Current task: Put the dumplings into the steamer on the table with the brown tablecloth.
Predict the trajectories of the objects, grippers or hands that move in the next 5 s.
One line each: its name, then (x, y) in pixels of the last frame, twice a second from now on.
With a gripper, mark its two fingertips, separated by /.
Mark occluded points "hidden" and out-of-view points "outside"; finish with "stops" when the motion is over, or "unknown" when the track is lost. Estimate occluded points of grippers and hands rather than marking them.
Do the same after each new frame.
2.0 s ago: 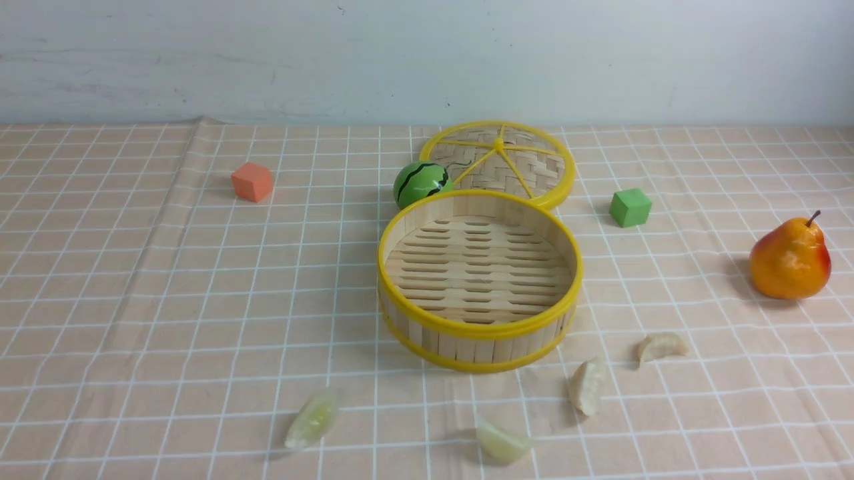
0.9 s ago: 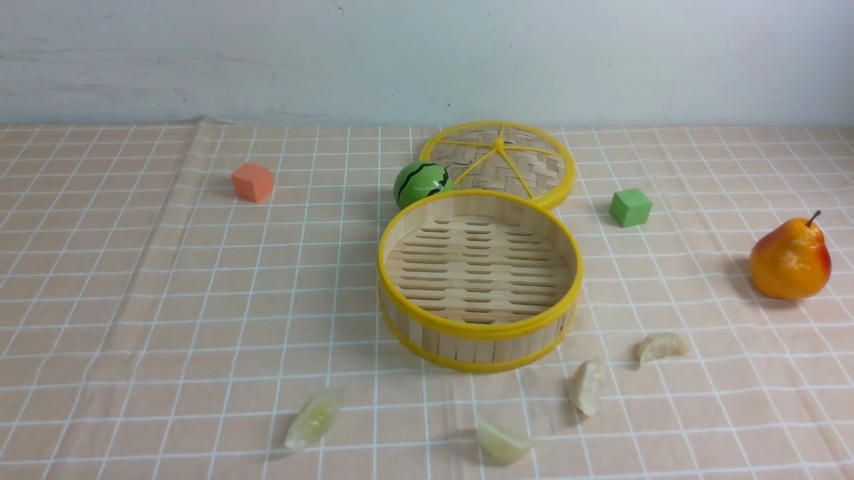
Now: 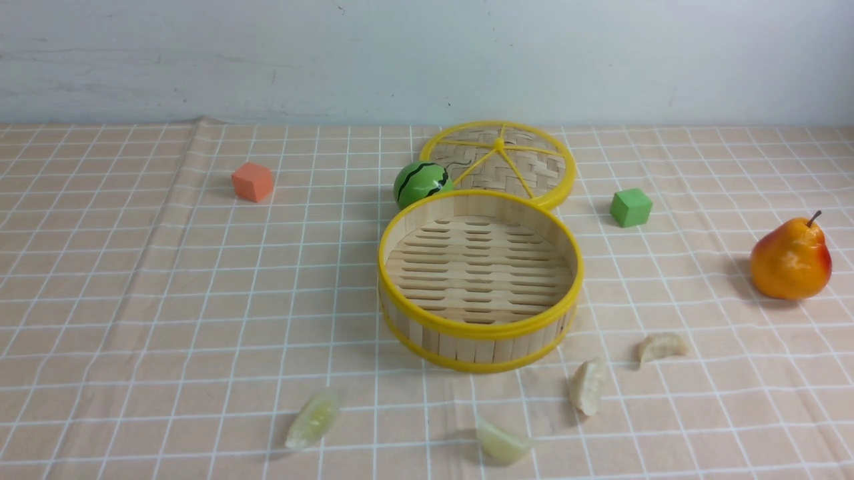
pale green dumpling: (312, 420) (312, 420) (312, 420) (312, 420) (312, 420) (312, 420) hidden hidden (430, 247) (462, 247) (476, 273)
robot's left gripper: outside outside outside outside (20, 346)/(20, 346) (218, 393)/(234, 399) (274, 426)/(327, 453) (309, 420)/(338, 433) (354, 316)/(383, 327) (468, 234)/(495, 241) (469, 265)/(510, 272)
robot's right gripper: outside outside outside outside (803, 269)/(804, 269) (726, 436)/(727, 435) (723, 445)/(725, 443) (722, 444)/(724, 441) (723, 455)/(726, 450) outside/(781, 479) (787, 459)/(791, 453)

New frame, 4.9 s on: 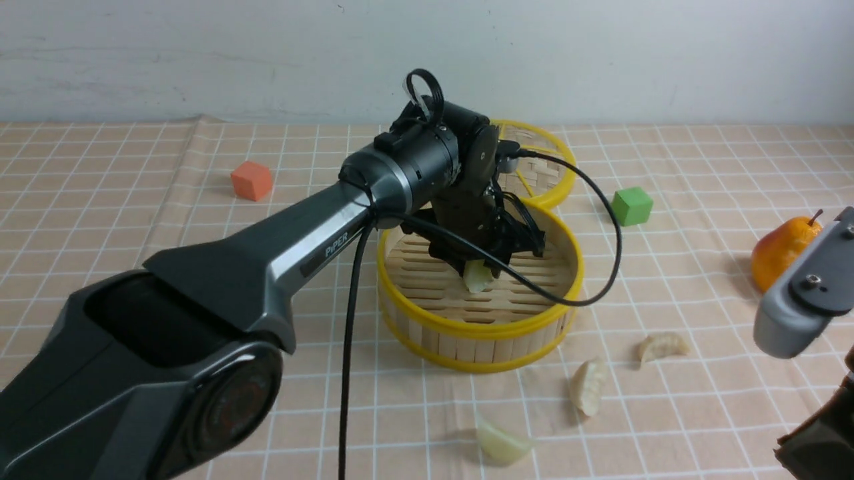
pale green dumpling: (503, 443) (503, 443) (503, 443) hidden (500, 399) (491, 307) (459, 229) (445, 260) (448, 249) stops
robot's left gripper: (474, 266)/(504, 272) (482, 219)/(538, 236) (503, 409)/(516, 462) (505, 433)/(515, 479) (486, 428)/(497, 455) (546, 270)/(570, 289) (455, 225)/(480, 231) (433, 252)/(469, 261) (390, 83)/(428, 90) (254, 11)/(254, 11) (37, 240)/(37, 240)
robot's right gripper: (790, 464)/(794, 459) (793, 452)/(798, 445) outside outside outside outside outside outside (743, 394)/(757, 384) (577, 402)/(630, 385) (555, 399)/(605, 387)

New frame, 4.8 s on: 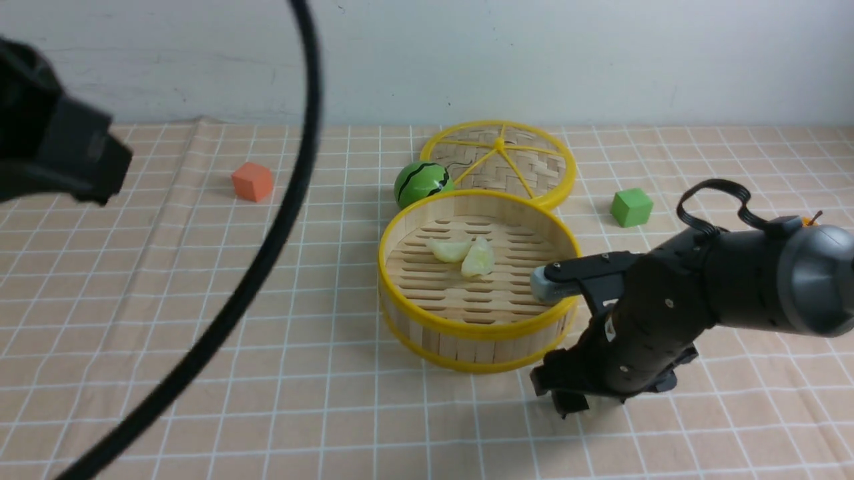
white dumpling: hidden hidden (660, 348) (660, 348) (660, 348) (660, 348) (659, 348) (657, 349) (633, 324) (546, 271) (514, 273)
green toy watermelon: (423, 189) (423, 189) (423, 189) (423, 189) (423, 189) (423, 189) (423, 189) (423, 189) (423, 189) (397, 173) (369, 163)
robot's left gripper: (111, 169)/(111, 169) outside outside stops
robot's right gripper: (557, 406)/(612, 393) (576, 393)/(605, 382) (472, 278)/(498, 266) (454, 311)/(486, 296) (515, 276)/(557, 247) (673, 341)/(726, 328) (623, 362)/(672, 363) (619, 338)/(668, 342) (630, 335)/(651, 333) (503, 242)/(522, 238) (492, 278)/(517, 273)

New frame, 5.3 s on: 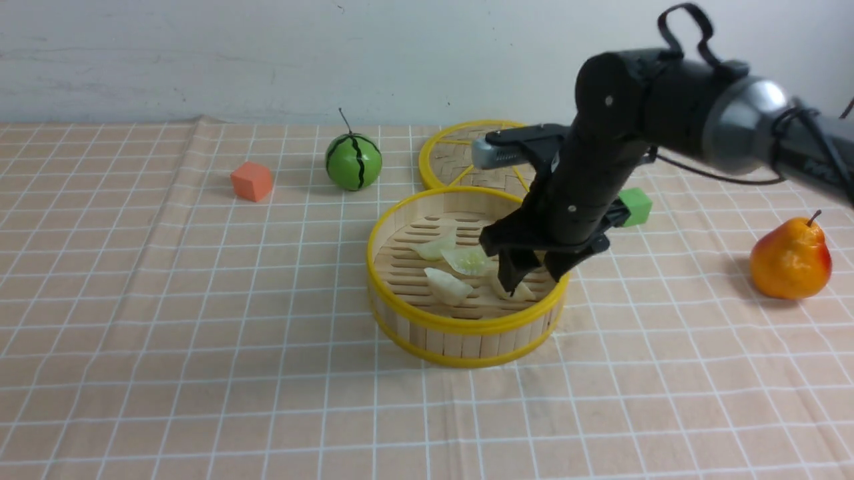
green toy watermelon: (354, 161) (331, 156) (329, 147) (335, 144) (339, 145) stops
robot's left gripper: outside outside outside outside outside outside outside outside outside outside (2, 439)/(2, 439)
robot's right gripper: (504, 284)/(547, 274) (582, 194)/(599, 187) (775, 259)/(778, 256) outside (847, 414)/(851, 409) outside outside outside stops

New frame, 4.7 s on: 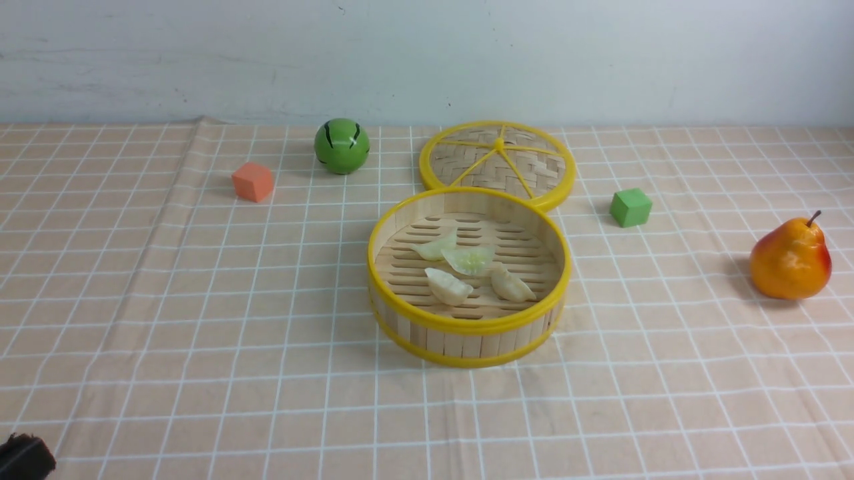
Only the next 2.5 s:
robot's left gripper: (46, 457)/(48, 459) outside outside stops

